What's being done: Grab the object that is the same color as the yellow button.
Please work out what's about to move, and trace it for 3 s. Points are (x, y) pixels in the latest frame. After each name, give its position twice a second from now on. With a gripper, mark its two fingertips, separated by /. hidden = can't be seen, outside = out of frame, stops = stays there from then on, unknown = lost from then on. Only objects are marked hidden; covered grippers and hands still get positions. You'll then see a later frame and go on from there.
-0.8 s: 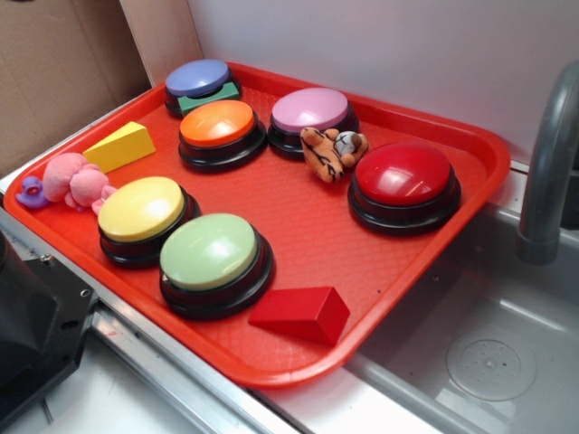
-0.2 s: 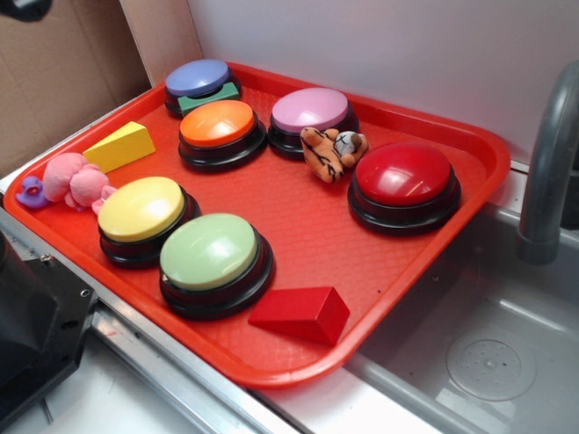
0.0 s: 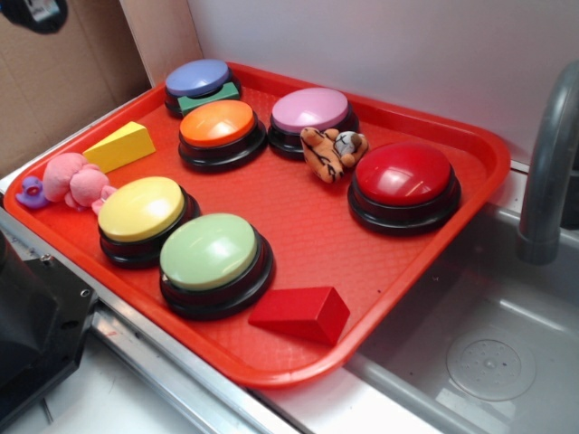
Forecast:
yellow wedge block: (120, 147) (120, 147) (120, 148) (120, 149) (119, 150) (119, 120) (133, 62)
robot's right gripper: (10, 11)/(52, 27) (50, 58)/(84, 69) (83, 99)/(115, 112) (106, 136)/(136, 151) (124, 155)/(145, 167) (125, 159)/(142, 167) (137, 71)/(161, 78)

